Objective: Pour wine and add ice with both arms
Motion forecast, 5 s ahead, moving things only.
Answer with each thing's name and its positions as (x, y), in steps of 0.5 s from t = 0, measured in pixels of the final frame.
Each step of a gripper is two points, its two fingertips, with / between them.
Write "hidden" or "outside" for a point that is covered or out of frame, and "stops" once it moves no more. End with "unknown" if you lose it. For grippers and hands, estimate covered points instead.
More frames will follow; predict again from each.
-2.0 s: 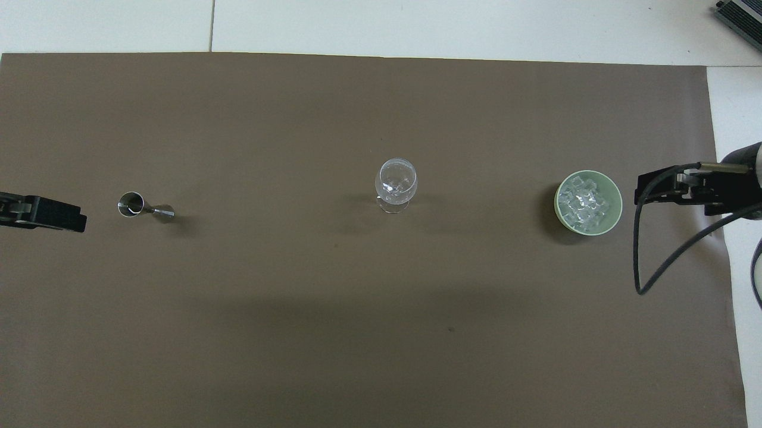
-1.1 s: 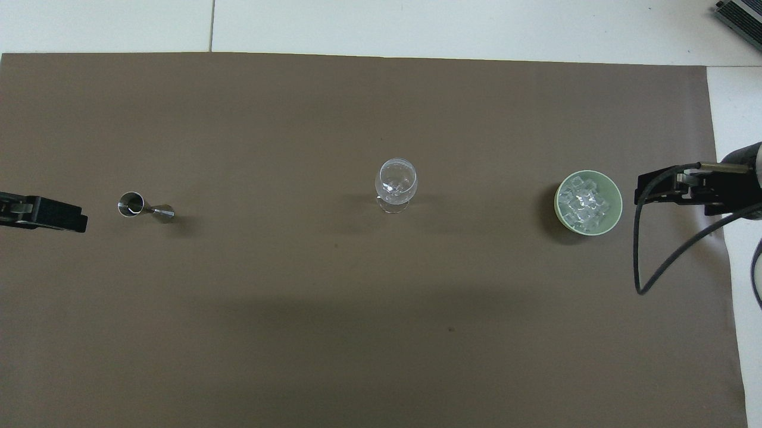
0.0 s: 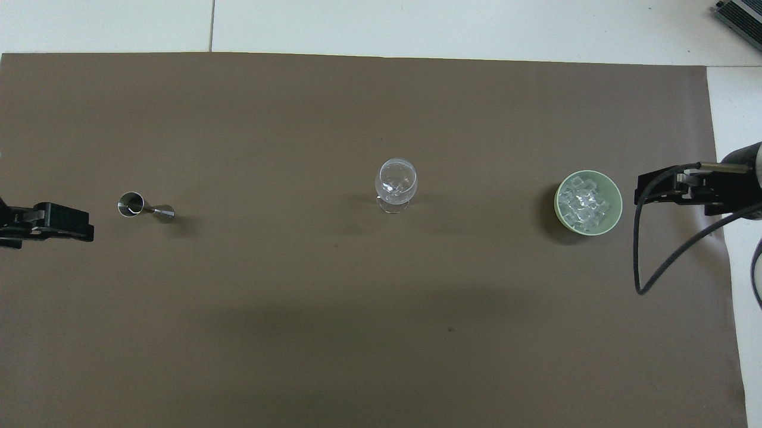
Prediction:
robot's left gripper: (86, 233)/(18, 240) (76, 223)/(20, 258) (38, 218)/(5, 272) (37, 207)/(35, 265) (50, 206)/(70, 254) (68, 218)/(96, 254) (89, 219)/(117, 250) (107, 212)/(138, 242) (125, 202)/(158, 225) (131, 200)/(165, 221) (139, 197)/(170, 215)

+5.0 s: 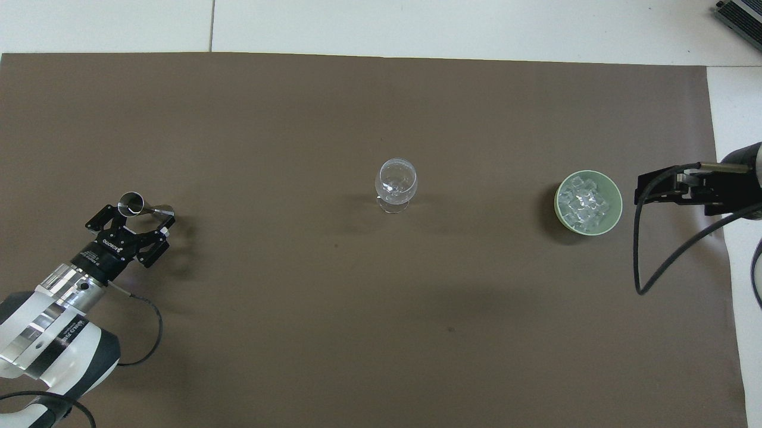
steel jigger: (145, 208) (145, 208) (146, 207) (142, 200) (139, 192) (171, 156) (208, 143) (245, 136) (280, 137) (339, 151) (347, 152)
robot's left gripper: (139, 197)/(170, 215) (143, 198)/(165, 211) (150, 200)/(160, 206) (147, 196)/(155, 200) (148, 173)/(157, 177) (175, 151)/(184, 156) (222, 136)/(231, 141) (277, 130)/(286, 136) (319, 139)/(328, 146) (338, 146)/(346, 153) (345, 144)/(353, 152)

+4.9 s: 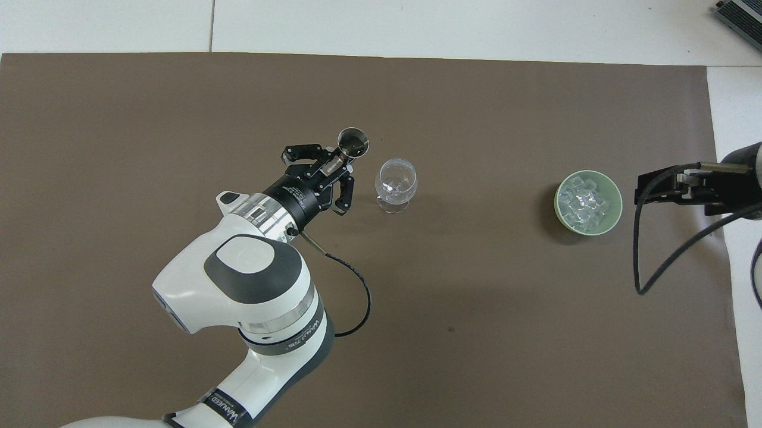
steel jigger: (345, 152) (356, 152) (364, 152) (366, 152) (374, 155) (375, 157) (375, 159) (372, 157) (374, 157) (373, 156) (367, 148)
robot's left gripper: (343, 144)/(352, 152) (355, 144)/(362, 153) (361, 141)/(369, 150) (362, 136)/(369, 146) (370, 142)/(376, 152) (372, 144)/(376, 154) (371, 146)/(374, 156) (366, 144)/(369, 154) (371, 143)/(373, 153) (368, 141)/(370, 151) (363, 134)/(365, 143)

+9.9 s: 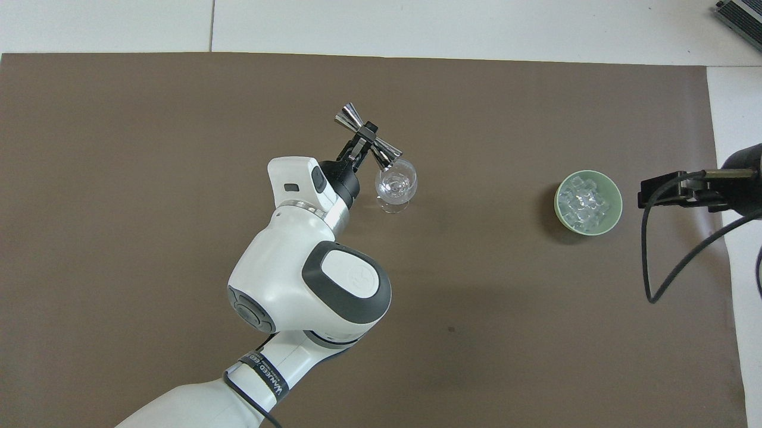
steel jigger: (368, 136) (362, 137) (353, 145) (347, 143) (331, 135) (290, 127) (249, 139) (214, 159) (176, 184) (151, 199) (152, 202)
robot's left gripper: (371, 124)/(366, 131) (364, 125)/(360, 133) (350, 131)/(350, 140) (339, 128)/(344, 139) (323, 124)/(331, 134) (287, 123)/(297, 129) (248, 132)/(258, 138) (217, 151)/(226, 157) (182, 180)/(188, 189) (157, 194)/(163, 201) (161, 192)/(167, 199)
robot's right gripper: (709, 203)/(644, 199) (718, 203)/(653, 198) (717, 204)/(652, 199) (716, 205)/(651, 200) (712, 209)/(649, 205) (712, 210)/(648, 205) (717, 211)/(653, 205) (718, 207)/(654, 201) (714, 195)/(652, 191) (680, 189)/(625, 186) (649, 186)/(601, 183)

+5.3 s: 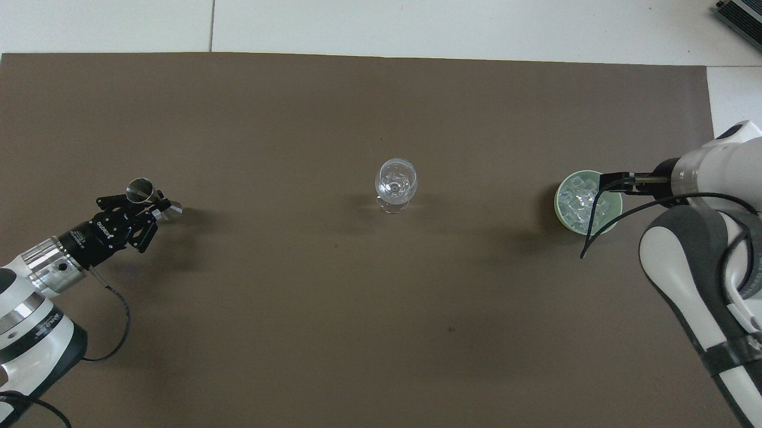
steel jigger: (152, 200) (157, 198) (164, 196) stops
clear ice cube: (582, 197) (582, 197) (582, 197) (583, 195) (581, 180) (535, 151) (457, 152) (414, 164) (408, 168) (396, 185) (396, 185)
robot's left gripper: (162, 188)/(169, 195) (168, 188)/(174, 194) (173, 187)/(179, 194) (175, 190)/(181, 196) (173, 189)/(183, 200) (163, 185)/(184, 207) (146, 191)/(169, 227) (120, 188)/(133, 232) (76, 173)/(71, 221) (52, 172)/(29, 211) (32, 176)/outside
robot's right gripper: (634, 186)/(589, 182) (629, 190)/(586, 189) (606, 205)/(567, 206) (593, 203)/(579, 203) (599, 185)/(589, 185) (538, 155)/(527, 156) (453, 162)/(442, 160) (422, 173)/(410, 172) (416, 177)/(405, 176) (423, 178)/(398, 176) (434, 175)/(395, 171)

